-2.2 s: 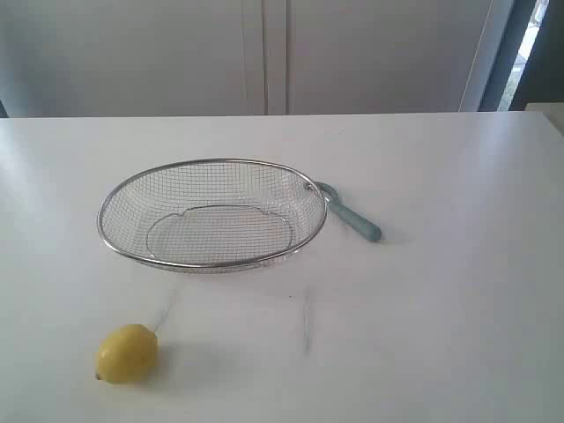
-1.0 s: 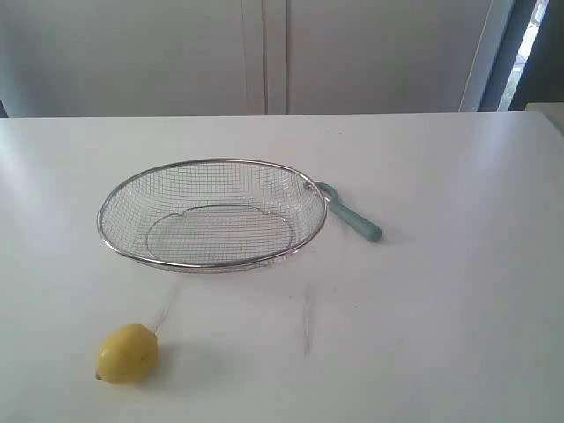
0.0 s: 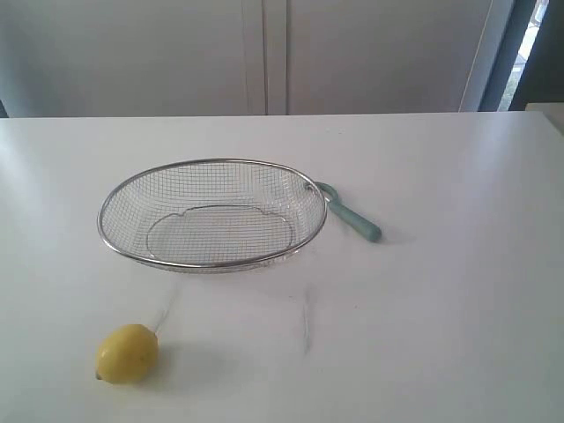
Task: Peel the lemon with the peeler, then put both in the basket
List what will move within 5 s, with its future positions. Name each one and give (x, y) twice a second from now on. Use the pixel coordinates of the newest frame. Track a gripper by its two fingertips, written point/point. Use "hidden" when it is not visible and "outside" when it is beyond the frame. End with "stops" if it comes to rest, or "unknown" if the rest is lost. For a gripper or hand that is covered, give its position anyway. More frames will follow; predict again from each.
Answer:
robot's right gripper: outside outside outside outside outside outside outside outside (542, 191)/(542, 191) (492, 169)/(492, 169) (416, 174)/(416, 174)

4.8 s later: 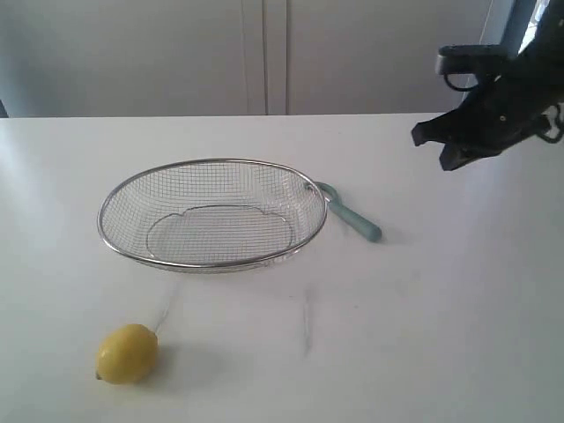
teal peeler: (345, 211) (345, 211) (345, 211) (345, 211) (345, 211) (345, 211) (345, 211) (349, 208) (367, 194) (383, 173) (417, 179)
robot's right gripper: (445, 167)/(445, 167) (382, 189)/(382, 189) (358, 208)/(373, 204) (345, 211)/(368, 202) (339, 227)/(360, 216) (339, 228)/(360, 217) (339, 229)/(360, 219) (346, 229)/(359, 222) (365, 214)/(381, 207) (378, 190)/(396, 185) (415, 201)/(438, 197)

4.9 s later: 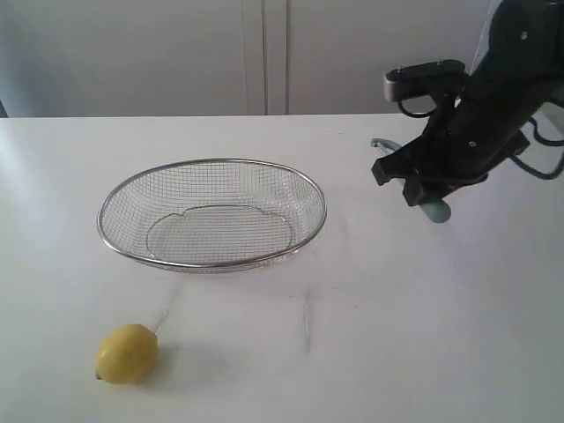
teal peeler: (412, 179) (435, 179) (457, 179) (462, 183) stops
robot's left gripper: outside outside outside outside outside outside outside outside outside outside outside/(2, 350)
robot's right gripper: (406, 201)/(428, 196) (446, 202)/(470, 197) (457, 208)/(483, 202) (458, 214)/(483, 208) stops

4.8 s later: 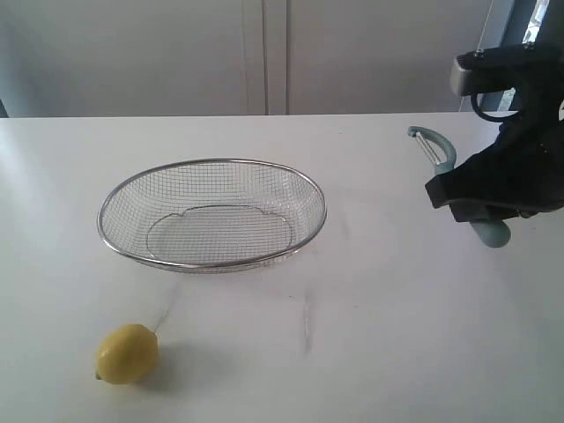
yellow lemon: (127, 353) (127, 353) (127, 353) (127, 353) (127, 353) (129, 352) (129, 349) (129, 348) (130, 345) (131, 318) (127, 260)
robot's left gripper: outside (49, 342)/(52, 344) (96, 344)/(100, 350) (92, 314)/(119, 360) (102, 334)/(127, 378) (111, 344)/(135, 387) (113, 339)/(137, 383) (117, 345)/(140, 384) (119, 345)/(143, 383) (122, 338)/(147, 374) (115, 262)/(145, 299)

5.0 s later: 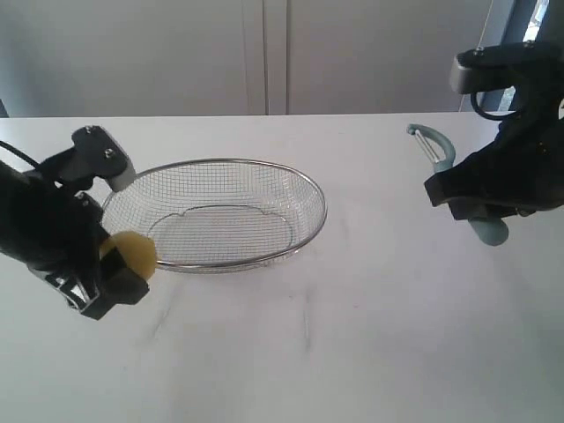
yellow lemon: (127, 260) (153, 225) (170, 190) (147, 175) (143, 173) stops
teal peeler: (459, 183) (440, 186) (420, 190) (360, 194) (261, 224) (225, 223) (207, 212) (211, 188) (213, 183) (212, 187) (205, 197)
robot's left gripper: (115, 262)/(145, 299) (133, 201)/(164, 241) (177, 195)/(202, 238) (156, 157)/(174, 192) (151, 168)/(170, 210) (145, 162)/(167, 203) (145, 171)/(168, 208) stops
robot's right gripper: (454, 212)/(480, 207) (444, 215)/(469, 211) (416, 221)/(439, 217) (368, 230)/(388, 227) (258, 263)/(277, 255) (209, 241)/(230, 235) (208, 240)/(229, 234) (211, 220)/(233, 215) (212, 198)/(234, 194) (207, 232)/(228, 229) (197, 251)/(219, 247)

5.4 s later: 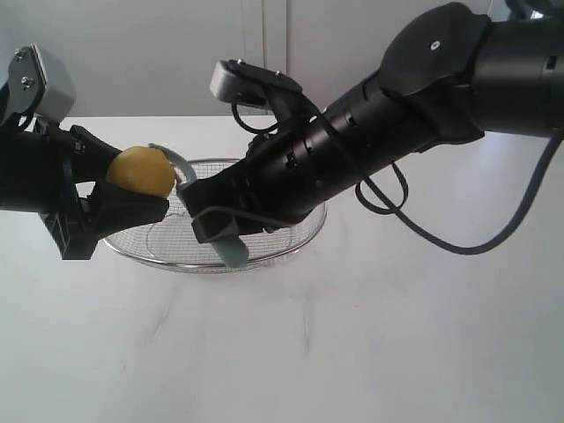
teal peeler: (200, 204) (210, 167) (206, 195) (202, 224) (201, 227) (202, 216) (203, 206) (218, 187) (238, 198) (230, 210) (223, 215)
robot's right gripper: (197, 234)/(219, 230) (206, 200)/(230, 196) (219, 239)/(241, 235) (203, 255)/(225, 251) (200, 260)/(222, 255) (199, 243)/(221, 239) (199, 233)/(221, 229) (213, 210)/(237, 206) (239, 217)/(262, 212) (226, 233)/(249, 230) (220, 240)/(243, 237)

